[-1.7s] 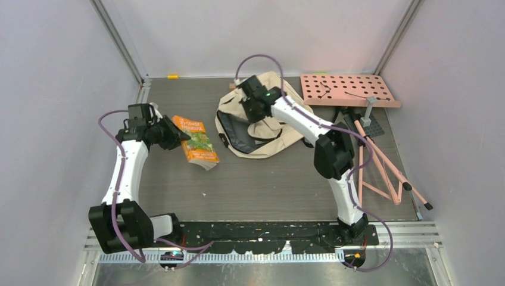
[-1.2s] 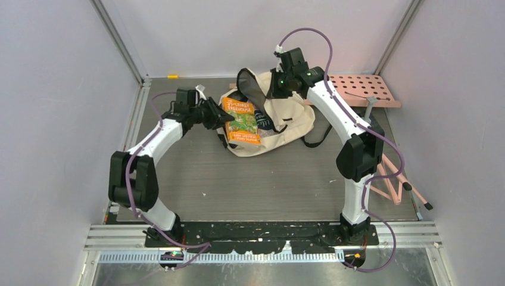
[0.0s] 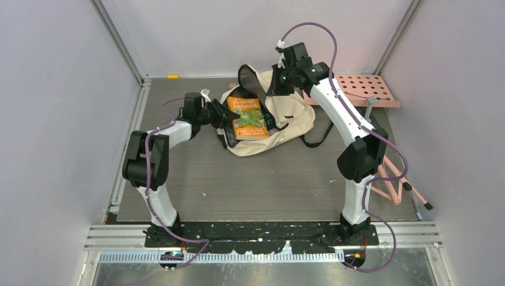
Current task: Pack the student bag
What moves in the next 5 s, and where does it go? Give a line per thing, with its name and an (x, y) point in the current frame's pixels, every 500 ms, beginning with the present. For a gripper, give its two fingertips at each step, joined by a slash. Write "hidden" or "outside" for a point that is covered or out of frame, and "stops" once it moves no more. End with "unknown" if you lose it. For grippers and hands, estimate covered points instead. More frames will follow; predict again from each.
orange and green book: (248, 119) (256, 115) (261, 114) (263, 115) (263, 115) (263, 115) hidden hidden hidden hidden hidden
cream backpack: (264, 116) (264, 116) (264, 116) (264, 116) (264, 116) (264, 116) (261, 123) (257, 131) (253, 138) stops
robot's left gripper: (238, 119)/(239, 116) (245, 118)/(247, 115) (258, 114)/(261, 111) (245, 116)/(261, 109) (209, 111)/(226, 103) (217, 108)/(229, 103) (222, 112)/(222, 111) (213, 134)/(214, 133) (208, 158)/(213, 156) (196, 138)/(213, 131) (218, 123)/(234, 119)
robot's right gripper: (269, 94)/(269, 94) (268, 93)/(268, 93) (264, 96)/(264, 96) (264, 96)/(264, 96) (265, 97)/(265, 97) (265, 99)/(265, 99) (253, 119)/(253, 119) (256, 152)/(256, 152) (261, 166)/(270, 157) (267, 132)/(283, 128) (285, 129)/(297, 129)

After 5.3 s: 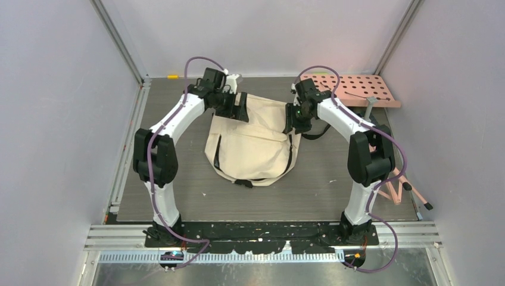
cream backpack: (253, 139) (253, 139) (253, 139) (253, 139) (253, 139) (253, 139) (252, 138) (250, 138) (243, 136) (236, 133) (232, 132)
robot's left gripper: (233, 117)/(248, 120) (234, 125)/(244, 130) (239, 130)/(240, 130) (239, 130)/(240, 130) (239, 129)/(240, 129) (236, 126)/(237, 126) (235, 125)/(236, 125) (234, 121)/(234, 121) (230, 116)/(230, 116) (220, 111)/(221, 111) (207, 110)/(219, 105)
robot's right gripper: (287, 133)/(296, 133) (289, 133)/(297, 134) (291, 135)/(300, 136) (289, 138)/(295, 138) (288, 139)/(293, 140) (286, 138)/(290, 138) (286, 136)/(286, 136) (280, 140)/(280, 140) (271, 151)/(271, 151) (260, 146)/(260, 146) (259, 144)/(259, 144)

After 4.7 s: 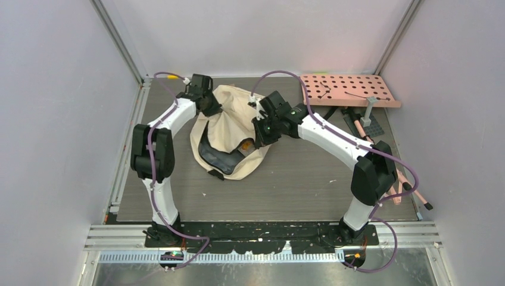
robot's left gripper: (219, 111)/(219, 110) (200, 106)/(216, 101) (249, 134)/(262, 137) (263, 139)/(271, 142) (268, 141)/(275, 143) (272, 139)/(274, 139) (272, 143)/(272, 143) (270, 145)/(271, 145) (268, 146)/(269, 146) (261, 149)/(261, 149) (254, 152)/(254, 152)
robot's right gripper: (257, 146)/(257, 146) (264, 142)/(264, 142) (272, 138)/(272, 138) (272, 136)/(272, 136) (273, 136)/(273, 136) (272, 134)/(272, 134) (273, 128)/(284, 131) (273, 126)/(288, 134) (272, 134)/(273, 135) (273, 134)/(273, 134) (271, 130)/(271, 130)

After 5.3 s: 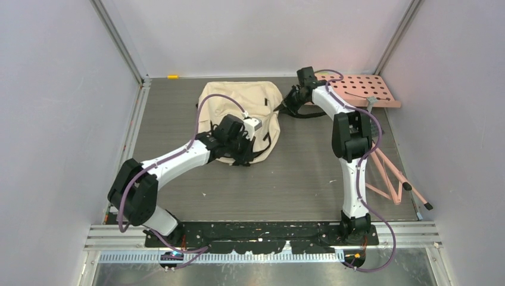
robot's left gripper: (252, 158)/(253, 158) (270, 126)/(279, 130) (269, 131)/(275, 136) (270, 134)/(275, 137) (273, 136)/(273, 136) (273, 137)/(274, 137) (271, 140)/(271, 140) (268, 140)/(268, 140) (271, 137)/(271, 137) stops
robot's right gripper: (277, 111)/(277, 112) (285, 104)/(296, 112) (289, 105)/(301, 113) (285, 110)/(297, 117) (278, 123)/(292, 129) (279, 131)/(283, 133) (279, 131)/(279, 131) (276, 129)/(277, 129) (278, 119)/(287, 124) (280, 112)/(290, 116) (273, 123)/(284, 126)

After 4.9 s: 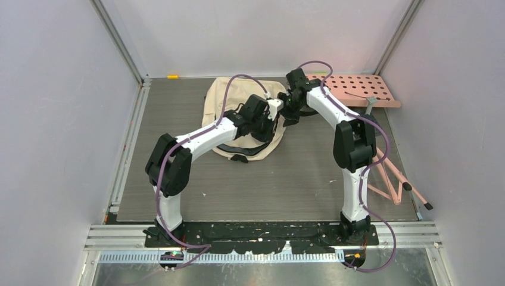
robot's left gripper: (272, 139)/(272, 140) (272, 140)/(273, 140) (269, 139)/(269, 139) (264, 145)/(264, 145) (255, 153)/(256, 153) (245, 150)/(245, 150) (255, 145)/(256, 145) (264, 141)/(264, 141) (264, 142)/(264, 142) (254, 145)/(254, 145) (246, 141)/(247, 142)
robot's right gripper: (273, 122)/(283, 125) (277, 124)/(277, 124) (279, 120)/(279, 120) (280, 116)/(280, 116) (287, 109)/(287, 109) (288, 106)/(288, 106) (291, 99)/(301, 106) (282, 119)/(293, 130) (270, 130)/(275, 134) (279, 128)/(279, 128) (284, 127)/(284, 127)

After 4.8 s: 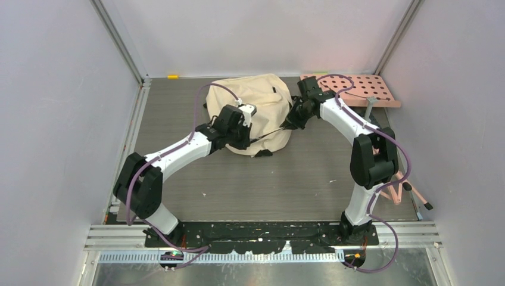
cream backpack: (249, 114) (250, 114) (253, 115) (253, 115) (253, 116) (254, 117) (255, 119) (254, 119) (255, 118) (258, 118) (264, 119)
robot's left gripper: (248, 143)/(248, 143) (244, 138)/(244, 138) (261, 149)/(261, 150) (262, 150)/(262, 150) (259, 149)/(259, 149) (255, 144)/(256, 144) (255, 149)/(256, 149) (256, 150)/(257, 150) (250, 146)/(250, 146) (242, 143)/(242, 143) (226, 132)/(226, 132)
robot's right gripper: (284, 127)/(284, 127) (285, 125)/(285, 126) (289, 113)/(305, 118) (268, 118)/(285, 118) (276, 121)/(276, 121) (280, 117)/(281, 118) (291, 115)/(308, 122) (280, 128)/(294, 138) (286, 133)/(286, 133) (293, 131)/(294, 131) (307, 123)/(312, 125)

